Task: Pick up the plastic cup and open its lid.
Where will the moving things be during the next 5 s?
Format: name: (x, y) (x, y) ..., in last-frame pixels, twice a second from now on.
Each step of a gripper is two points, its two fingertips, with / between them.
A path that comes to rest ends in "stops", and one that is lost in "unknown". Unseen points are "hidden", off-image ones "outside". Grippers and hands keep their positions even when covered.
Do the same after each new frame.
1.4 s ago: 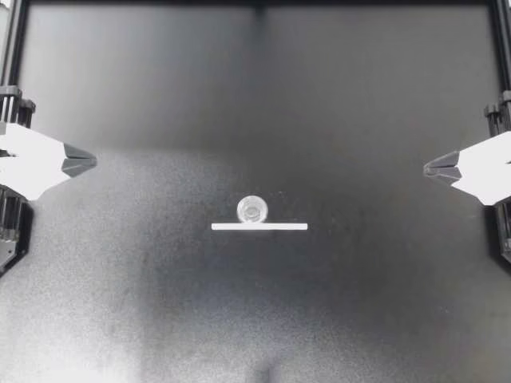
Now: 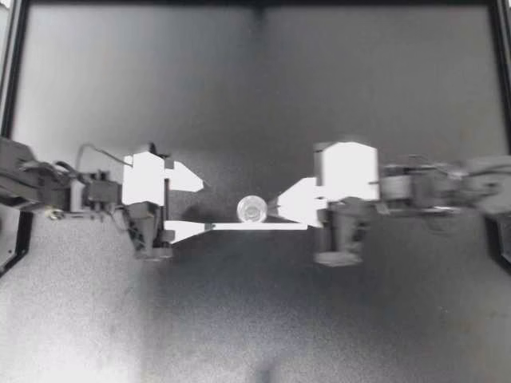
clear plastic cup with lid: (252, 210) (252, 210) (252, 210) (257, 215) (256, 213) (251, 212) (250, 211) (256, 189) (252, 179) (251, 176) (253, 175)
robot's left gripper: (205, 190)/(205, 233) (221, 195)/(221, 236) (231, 197)/(231, 237) (241, 197)/(241, 237) (247, 197)/(247, 237) (250, 199)/(250, 234) (249, 207)/(250, 227) (258, 190)/(259, 212) (246, 176)/(245, 199) stops
robot's right gripper: (273, 210)/(273, 210) (256, 214)/(256, 214) (259, 212)/(259, 212) (269, 214)/(269, 214) (268, 213)/(268, 213) (262, 212)/(262, 212) (266, 206)/(266, 206) (293, 180)/(293, 178) (295, 199)/(291, 164) (280, 184)/(280, 160) (271, 186)/(272, 160)

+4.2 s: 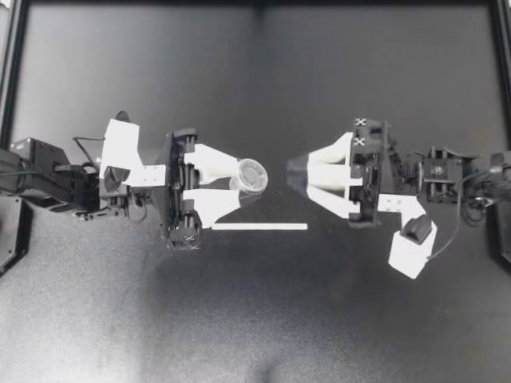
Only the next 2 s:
robot's right gripper: (293, 186)/(291, 158) (275, 187)/(275, 162) (273, 180)/(277, 153) (300, 160)/(311, 128) (289, 198)/(292, 158)

